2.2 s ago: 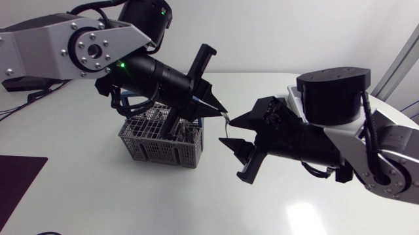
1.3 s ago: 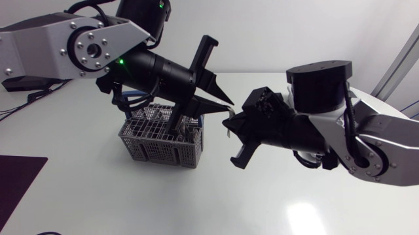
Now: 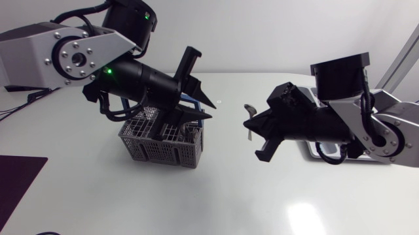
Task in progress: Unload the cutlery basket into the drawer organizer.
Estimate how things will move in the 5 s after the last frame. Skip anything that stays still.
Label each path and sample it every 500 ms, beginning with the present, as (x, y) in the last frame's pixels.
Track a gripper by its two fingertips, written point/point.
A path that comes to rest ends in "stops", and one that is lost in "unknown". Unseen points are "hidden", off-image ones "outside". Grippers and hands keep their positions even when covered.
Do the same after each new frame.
small metal spoon: (250, 121) (285, 125) (322, 127) (350, 135) (362, 143) (358, 150) stops
robot's left gripper: (212, 121)/(217, 112) (181, 130)/(187, 125) (170, 128)/(177, 124) (167, 129)/(175, 125) (168, 135)/(176, 133) (166, 142)/(174, 140) (163, 145)/(171, 143) (161, 149)/(169, 148) (168, 143)/(175, 142) (171, 142)/(178, 141) (173, 141)/(180, 140)
robot's right gripper: (244, 125)/(244, 125) (277, 133)/(277, 133) (312, 133)/(312, 133) (344, 137)/(344, 137) (358, 145)/(358, 145) (356, 154)/(359, 139) (328, 134)/(336, 114) (286, 147)/(294, 125) (245, 147)/(257, 128) (217, 144)/(233, 133) (202, 144)/(220, 136)

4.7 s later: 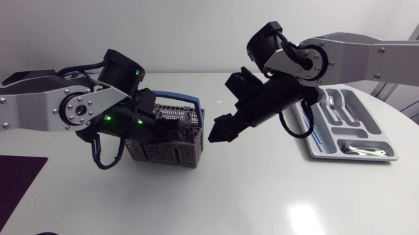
robot's right gripper: (208, 143)/(226, 133) (198, 140)/(214, 134) (194, 143)/(206, 139) (192, 140)/(205, 139) (195, 131)/(210, 134) (196, 127)/(212, 132) (192, 136)/(206, 140) (189, 138)/(202, 142) (190, 134)/(201, 136) (191, 136)/(200, 137) (191, 135)/(198, 136)

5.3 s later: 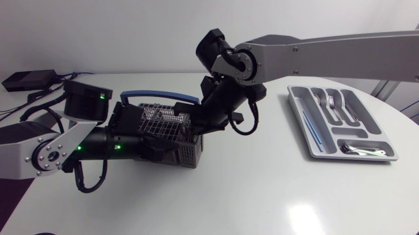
small metal spoon: (191, 140) (191, 140) (191, 140) (190, 139) (190, 135) (195, 126) (207, 117) (249, 119) (304, 126) (358, 133) (367, 144)
robot's right gripper: (191, 135)/(197, 135) (191, 136)/(195, 136) (192, 137)/(192, 137) (191, 138)/(191, 138) (191, 128)/(191, 128) (193, 115)/(193, 115) (201, 102)/(201, 102) (250, 108)/(250, 108) (303, 120)/(303, 120) (357, 126)/(357, 126) (370, 142)/(370, 142)

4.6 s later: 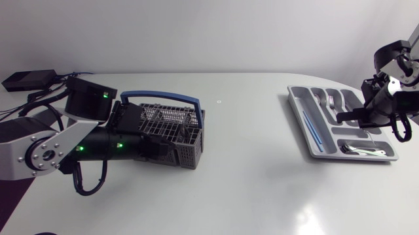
small metal spoon: (369, 134) (366, 146) (366, 151) stops
robot's left gripper: (170, 150)/(176, 152) (169, 149)/(175, 150) (168, 150)/(174, 152) (166, 151)/(173, 152) (165, 148)/(171, 148) (163, 146)/(169, 146) (162, 139)/(169, 137) (169, 135)/(176, 133) (179, 134)/(187, 131) (183, 134)/(191, 131) (184, 134)/(192, 130)
robot's right gripper: (363, 129)/(363, 129) (367, 144)/(369, 143) (341, 140)/(365, 139) (309, 108)/(336, 110) (253, 112)/(277, 113) (218, 125)/(244, 121) (206, 139)/(233, 129) (203, 146)/(230, 134) (205, 151)/(231, 138) (206, 155)/(232, 142) (207, 155)/(233, 142)

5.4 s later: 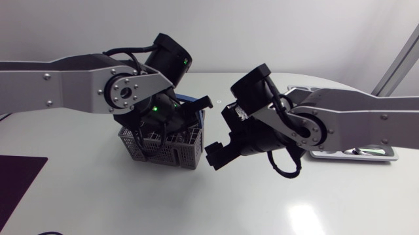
small metal utensil: (185, 131) (185, 131) (185, 131) (185, 131) (185, 131) (185, 131) (185, 131) (185, 131) (185, 130) (185, 126) (186, 121)
robot's left gripper: (186, 132)/(194, 129) (185, 133)/(193, 130) (186, 136)/(193, 134) (185, 135)/(192, 133) (185, 135)/(190, 134) (185, 135)/(188, 135) (186, 135)/(187, 135) (186, 132)/(186, 132) (187, 128)/(187, 128) (188, 120)/(189, 119) (186, 113)/(186, 113)
robot's right gripper: (208, 158)/(234, 144) (210, 159)/(235, 146) (211, 161)/(236, 147) (211, 160)/(236, 146) (209, 165)/(234, 149) (205, 173)/(228, 155) (206, 176)/(229, 157) (205, 177)/(228, 157) (205, 178)/(228, 158) (205, 181)/(228, 160) (206, 182)/(229, 161)

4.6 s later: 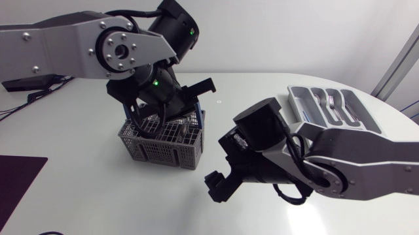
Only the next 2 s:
small metal utensil: (185, 125) (187, 120) (194, 119) (204, 123) (226, 151)
robot's left gripper: (188, 119)/(188, 119) (185, 112)/(185, 112) (180, 108)/(180, 108) (202, 109)/(202, 109) (225, 141)/(225, 141)
robot's right gripper: (205, 181)/(228, 160) (206, 183)/(228, 161) (206, 183)/(229, 161) (218, 175)/(240, 149) (237, 189)/(252, 154)

